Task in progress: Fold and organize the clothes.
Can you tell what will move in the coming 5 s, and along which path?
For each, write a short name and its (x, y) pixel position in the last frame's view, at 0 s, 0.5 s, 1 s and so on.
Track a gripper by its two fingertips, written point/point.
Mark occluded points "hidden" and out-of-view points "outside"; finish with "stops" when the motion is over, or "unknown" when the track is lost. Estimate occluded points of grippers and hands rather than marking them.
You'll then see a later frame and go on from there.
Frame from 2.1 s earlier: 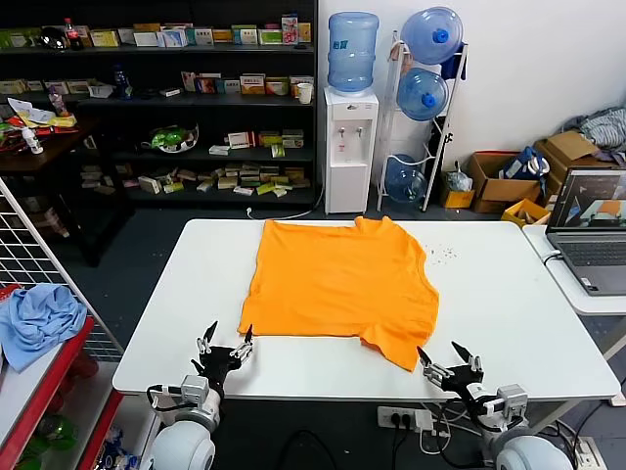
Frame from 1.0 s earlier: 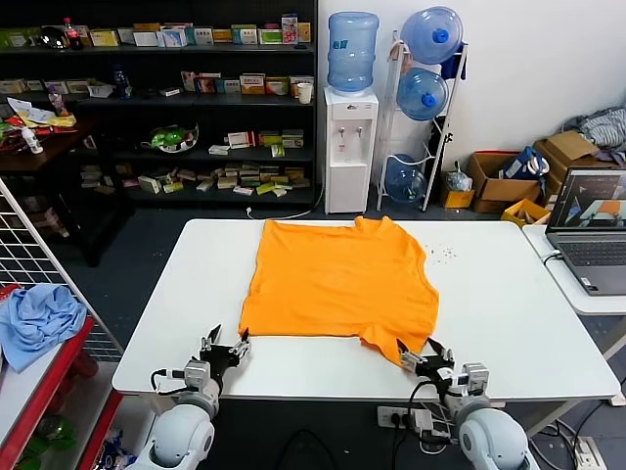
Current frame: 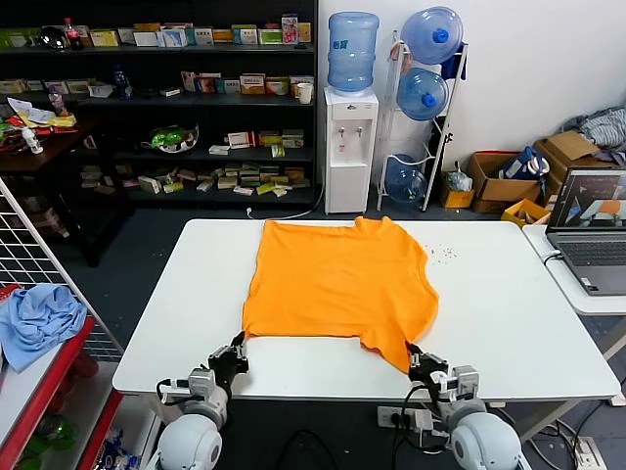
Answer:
orange T-shirt: (344, 286) (350, 299) (354, 308) (353, 298) (352, 289) (353, 287) (354, 287) (354, 287) (356, 290) (360, 295) (363, 303)
robot's left gripper: (241, 332)/(243, 332) (234, 334)/(236, 334) (235, 346)/(237, 346) (241, 328)/(244, 328) (248, 308)/(250, 309) (260, 298)/(265, 300) (250, 308)/(275, 312) (249, 320)/(282, 322) (256, 330)/(282, 331) (268, 334)/(274, 335) (265, 339)/(267, 339)
robot's right gripper: (411, 346)/(409, 346) (429, 356)/(426, 357) (442, 358)/(439, 359) (440, 318)/(437, 319) (433, 290)/(431, 290) (439, 293)/(427, 295) (463, 321)/(431, 325) (469, 329)/(435, 333) (460, 333)/(437, 336) (460, 340)/(456, 340) (475, 351)/(472, 351)

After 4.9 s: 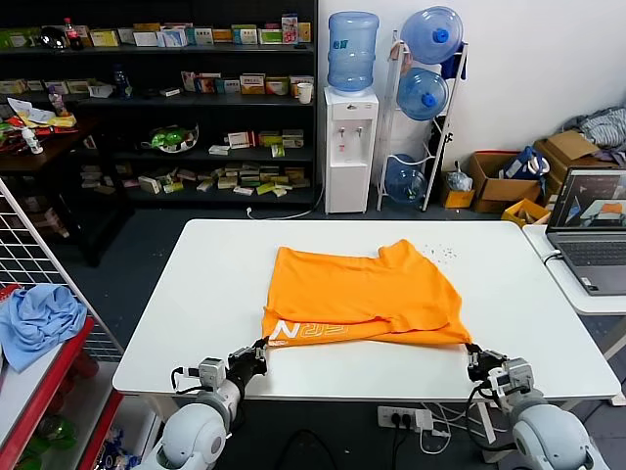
orange T-shirt: (363, 299) (365, 322) (366, 337) (367, 337) (368, 338) (368, 338) (368, 338) (368, 338) (364, 335) (361, 342) (359, 353)
robot's left gripper: (266, 337)/(268, 337) (258, 361)/(260, 362) (252, 375)/(262, 377) (239, 339)/(270, 347) (250, 293)/(283, 300) (270, 270)/(300, 275) (271, 275)/(297, 279) (276, 282)/(285, 283) (275, 280)/(277, 280) (258, 288)/(260, 288) (261, 333)/(263, 333)
robot's right gripper: (472, 346)/(469, 347) (483, 379)/(480, 380) (489, 379)/(476, 384) (498, 330)/(462, 339) (488, 294)/(453, 298) (470, 277)/(439, 278) (444, 286)/(424, 287) (430, 286)/(426, 286) (436, 279)/(434, 279) (447, 300)/(444, 300) (449, 342)/(446, 343)

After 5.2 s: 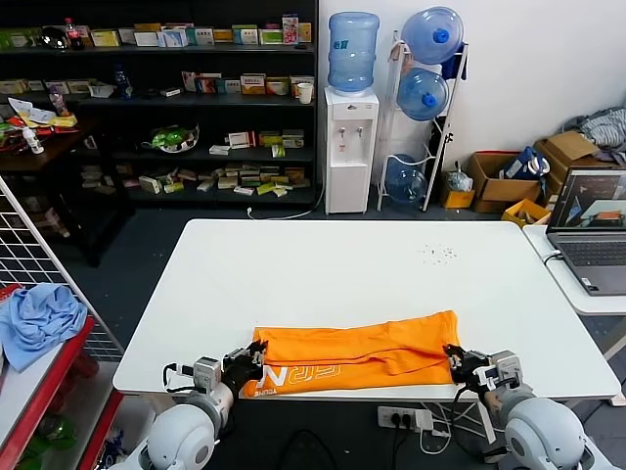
orange T-shirt: (358, 357) (358, 357) (358, 357) (340, 353) (323, 348) (305, 344) (285, 338) (308, 340) (318, 341) (322, 344) (324, 344)
robot's left gripper: (262, 341)/(268, 342) (249, 341)/(276, 345) (246, 355)/(280, 354) (261, 356)/(275, 355) (261, 347)/(263, 347) (214, 326)/(216, 326) (195, 306)/(197, 306) (264, 316)/(267, 316) (327, 320)/(330, 321) (348, 307)/(367, 306) (300, 317)/(334, 317)
robot's right gripper: (452, 348)/(444, 349) (463, 343)/(434, 350) (465, 343)/(428, 353) (462, 346)/(425, 355) (462, 349)/(425, 358) (462, 346)/(424, 356) (472, 334)/(434, 345) (485, 334)/(446, 342) (488, 337)/(449, 344) (484, 334)/(446, 341) (478, 331)/(441, 339)

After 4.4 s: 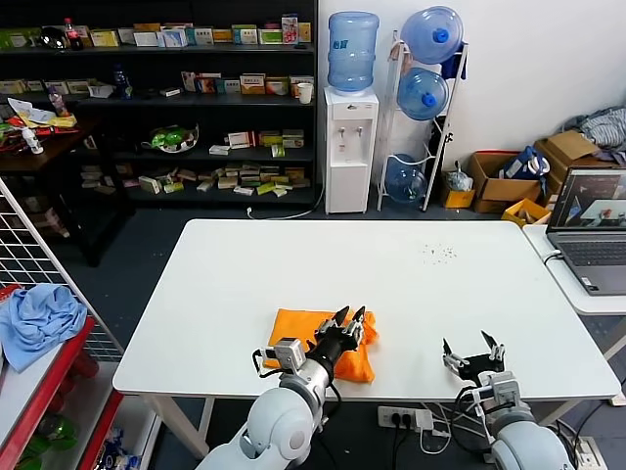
orange T-shirt: (322, 344) (324, 344) (326, 344) (327, 344) (328, 344) (303, 337) (240, 321) (177, 305) (106, 288) (111, 288) (157, 298)
robot's left gripper: (349, 310)/(364, 309) (313, 313)/(346, 312) (264, 329)/(296, 331) (261, 337)/(290, 338) (278, 342)/(294, 342) (284, 341)/(287, 341) (244, 329)/(246, 329) (155, 298)/(158, 298) (70, 263)/(74, 264) (92, 262)/(96, 263) (162, 280)/(165, 281)
robot's right gripper: (485, 335)/(446, 342) (480, 331)/(442, 338) (477, 331)/(439, 340) (477, 333)/(440, 342) (478, 331)/(441, 341) (476, 330)/(439, 340) (468, 324)/(431, 333) (456, 317)/(420, 326) (451, 316)/(415, 325) (448, 322)/(412, 331) (453, 326)/(417, 335)

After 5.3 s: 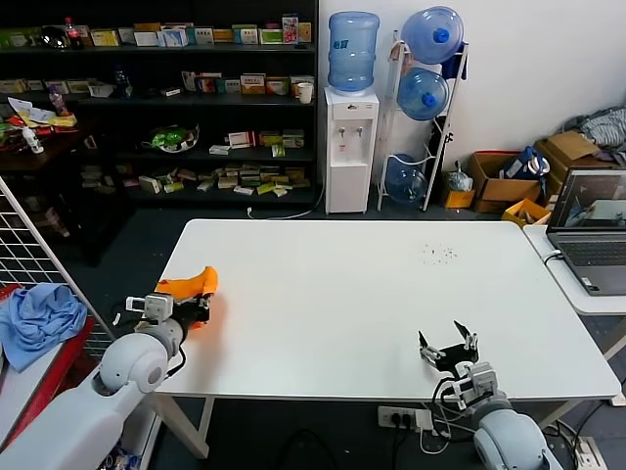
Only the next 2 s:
orange T-shirt: (181, 301) (246, 306) (303, 306) (312, 311) (312, 311)
robot's left gripper: (199, 292)/(202, 292) (271, 296)/(274, 296) (330, 295)/(340, 292) (299, 292)/(328, 288) (230, 299)/(265, 306)
robot's right gripper: (457, 325)/(421, 334) (460, 324)/(424, 334) (466, 324)/(429, 334) (470, 320)/(433, 329) (466, 306)/(428, 313)

